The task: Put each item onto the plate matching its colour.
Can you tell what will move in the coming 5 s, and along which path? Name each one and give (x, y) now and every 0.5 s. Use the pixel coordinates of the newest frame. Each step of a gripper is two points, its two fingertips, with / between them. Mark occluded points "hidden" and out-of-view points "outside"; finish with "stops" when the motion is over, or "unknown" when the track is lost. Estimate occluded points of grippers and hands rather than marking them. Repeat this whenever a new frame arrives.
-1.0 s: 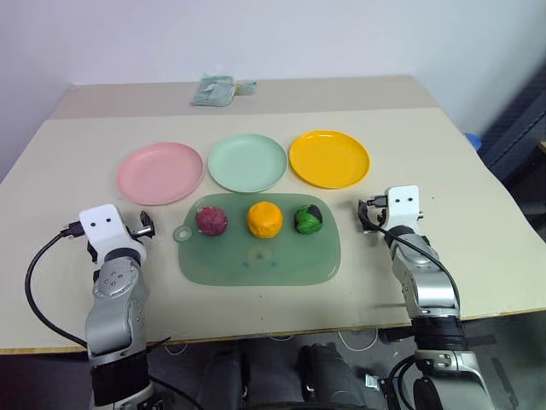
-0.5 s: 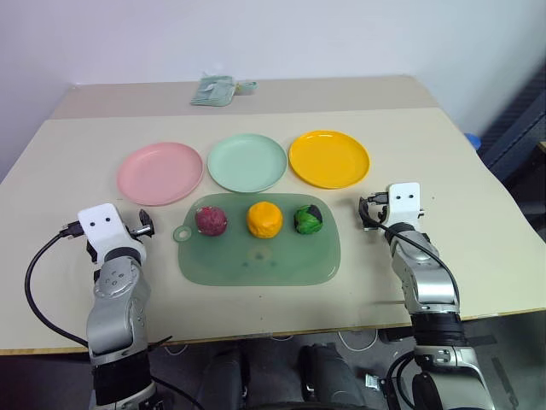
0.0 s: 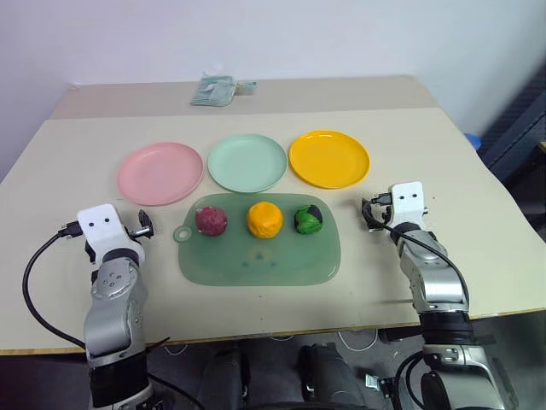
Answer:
dark red ball: (211, 220) (211, 220) (211, 220) (213, 217) (215, 214) (167, 182) (148, 173) (140, 175) (135, 177) stops
left gripper: (99, 213)/(141, 209) (96, 222)/(143, 223) (149, 213)/(186, 225) (174, 210)/(205, 224) (200, 208)/(224, 222) (152, 182)/(179, 188) (130, 169)/(166, 166) (104, 202)/(153, 202) (188, 227)/(222, 245) (195, 241)/(226, 265) (191, 245)/(221, 270)
right gripper: (363, 199)/(407, 192) (369, 215)/(404, 200) (345, 248)/(368, 220) (330, 258)/(352, 228) (316, 268)/(335, 235) (305, 249)/(325, 214) (297, 239)/(317, 208) (301, 230)/(325, 201) (300, 225)/(324, 199) (273, 225)/(293, 192) (260, 227)/(278, 197)

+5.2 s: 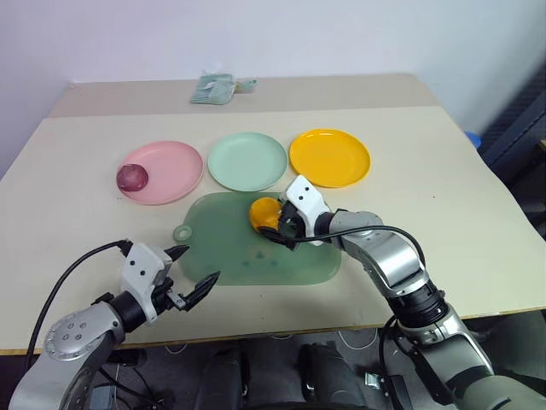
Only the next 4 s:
yellow ball: (266, 215) (278, 165) (316, 160) (326, 166) (328, 167) (327, 167) (324, 167) (324, 167) (330, 167)
green and black ball: (308, 220) (309, 219) (304, 218) (305, 218) (307, 218) (302, 211) (274, 184) (249, 171) (255, 174)
left gripper: (190, 246)/(220, 271) (201, 238)/(233, 263) (223, 232)/(255, 257) (217, 229)/(249, 255) (220, 238)/(250, 267) (221, 242)/(250, 272) (197, 224)/(231, 246) (178, 220)/(216, 237) (150, 226)/(190, 243)
right gripper: (258, 228)/(274, 201) (270, 176)/(291, 153) (304, 165)/(327, 147) (293, 187)/(315, 157) (291, 209)/(310, 180) (290, 218)/(305, 196) (263, 188)/(280, 171) (232, 167)/(255, 148) (304, 210)/(326, 182)

